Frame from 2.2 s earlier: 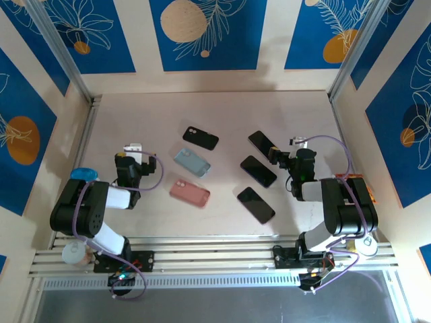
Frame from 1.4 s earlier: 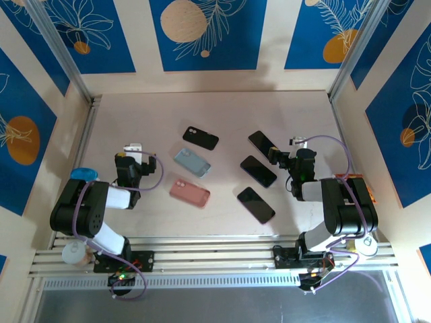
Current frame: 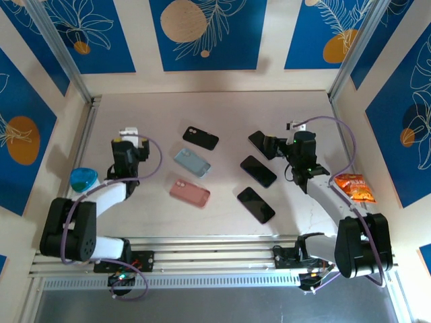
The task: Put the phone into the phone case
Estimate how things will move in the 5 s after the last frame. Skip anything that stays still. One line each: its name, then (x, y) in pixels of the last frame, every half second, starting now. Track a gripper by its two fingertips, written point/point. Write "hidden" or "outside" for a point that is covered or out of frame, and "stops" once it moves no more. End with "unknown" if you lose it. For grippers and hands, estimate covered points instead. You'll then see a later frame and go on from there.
black phone with blue edge: (259, 172) (259, 172) (259, 172) (258, 172) (252, 173) (251, 174) (251, 173) (249, 170) (241, 167) (231, 168) (228, 166)
robot's left gripper: (122, 140)/(142, 140) (140, 139)/(160, 138) (148, 146)/(168, 145) (150, 145)/(170, 144) (151, 146)/(171, 145) (151, 147)/(171, 146) (153, 146)/(171, 146) (162, 146)/(177, 146) (194, 155)/(205, 153) (213, 159)/(221, 155) (218, 157)/(224, 154)
robot's right gripper: (270, 137)/(294, 138) (258, 158)/(280, 160) (252, 164)/(274, 167) (249, 165)/(270, 168) (239, 174)/(261, 176) (240, 174)/(261, 172) (243, 175)/(260, 174) (244, 174)/(258, 173) (235, 168)/(248, 165) (226, 173)/(238, 169) (222, 170)/(234, 166)

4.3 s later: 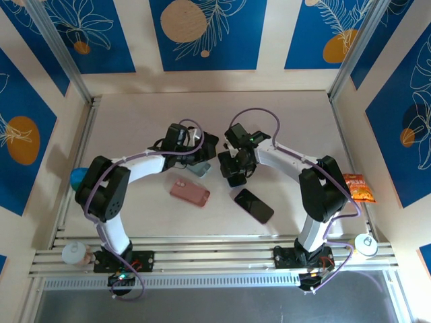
black phone with blue edge: (232, 169) (229, 167) (226, 165) (226, 154) (226, 143) (226, 132) (223, 132) (215, 146) (206, 160) (202, 164) (204, 164)
robot's left gripper: (208, 158)/(217, 154) (216, 158)/(223, 154) (221, 155)/(224, 154) (221, 151)/(222, 150) (213, 123)/(214, 123) (215, 124)/(216, 123) (210, 127)/(212, 124) (179, 126)/(188, 119) (174, 149)/(184, 145) (177, 150)/(186, 146) (179, 155)/(188, 150)
robot's right gripper: (227, 173)/(240, 169) (223, 171)/(236, 167) (221, 169)/(233, 165) (223, 165)/(237, 164) (231, 144)/(239, 153) (231, 137)/(234, 143) (233, 138)/(233, 138) (231, 146)/(232, 146) (215, 163)/(216, 163) stops

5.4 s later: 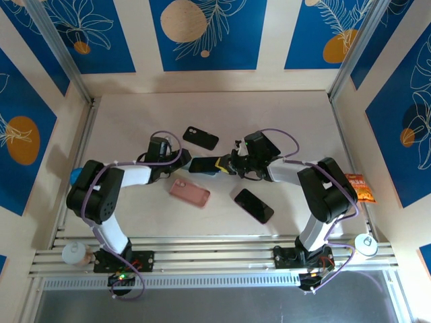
black phone with blue edge: (206, 165) (204, 159) (203, 161) (199, 160) stops
robot's left gripper: (181, 162)/(190, 157) (181, 156)/(190, 150) (180, 157)/(189, 152) (181, 159)/(190, 153) (181, 158)/(189, 153) (182, 158)/(190, 152) (182, 157)/(190, 152) (182, 155)/(190, 150) (188, 153)/(196, 148) (189, 156)/(197, 151) (188, 156)/(196, 152)
robot's right gripper: (217, 165)/(218, 165) (215, 160)/(215, 160) (213, 161)/(213, 162) (209, 161)/(209, 161) (208, 161)/(208, 162) (206, 162)/(213, 168) (204, 157)/(217, 165) (209, 162)/(216, 165) (216, 171)/(216, 171) stops

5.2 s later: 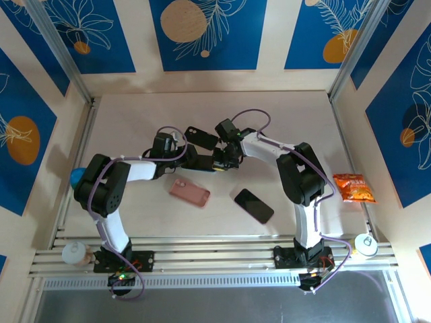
robot's right gripper: (216, 168)/(216, 168) (215, 167)/(215, 167) (215, 168)/(215, 168) (215, 170)/(215, 170) (215, 172)/(215, 172) (215, 172)/(215, 172) (215, 173)/(215, 173) (215, 173)/(215, 173) (214, 173)/(214, 173) (214, 171)/(214, 171) (217, 158)/(217, 158)

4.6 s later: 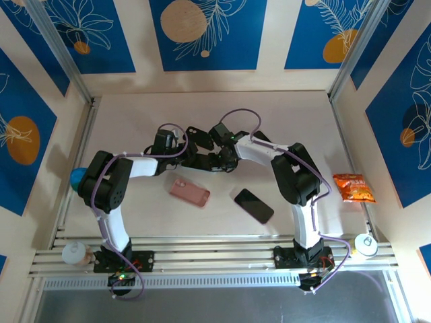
robot's left gripper: (189, 154)/(197, 150) (189, 154)/(197, 150) (189, 154)/(197, 150) (189, 154)/(197, 150) (189, 155)/(197, 150) (189, 154)/(197, 150) (190, 154)/(198, 150) (188, 158)/(196, 153) (188, 158)/(196, 153) (190, 152)/(198, 147) (188, 145)/(197, 140)
robot's right gripper: (215, 170)/(215, 170) (216, 159)/(216, 159) (215, 168)/(215, 168) (215, 170)/(215, 170) (215, 173)/(215, 173) (215, 174)/(215, 174) (215, 166)/(215, 166) (218, 161)/(218, 161) (218, 163)/(218, 163) (217, 163)/(217, 163) (211, 164)/(211, 164)

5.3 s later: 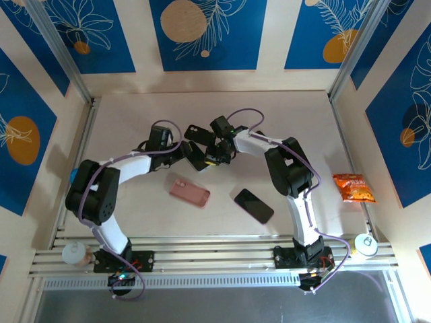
robot's left gripper: (180, 155)/(189, 150) (180, 159)/(189, 154) (180, 155)/(189, 149) (180, 153)/(189, 147) (178, 135)/(187, 129) (184, 117)/(193, 112) (187, 123)/(195, 119) (189, 126)/(198, 122) (192, 125)/(201, 121) (191, 126)/(200, 122) (187, 125)/(196, 121)
robot's right gripper: (208, 163)/(208, 163) (201, 161)/(201, 161) (195, 159)/(195, 159) (200, 159)/(200, 159) (222, 142)/(231, 148) (248, 137)/(269, 141) (253, 137)/(274, 140) (253, 138)/(273, 141) (253, 138)/(274, 140) (254, 142)/(274, 144) (248, 149)/(269, 150)

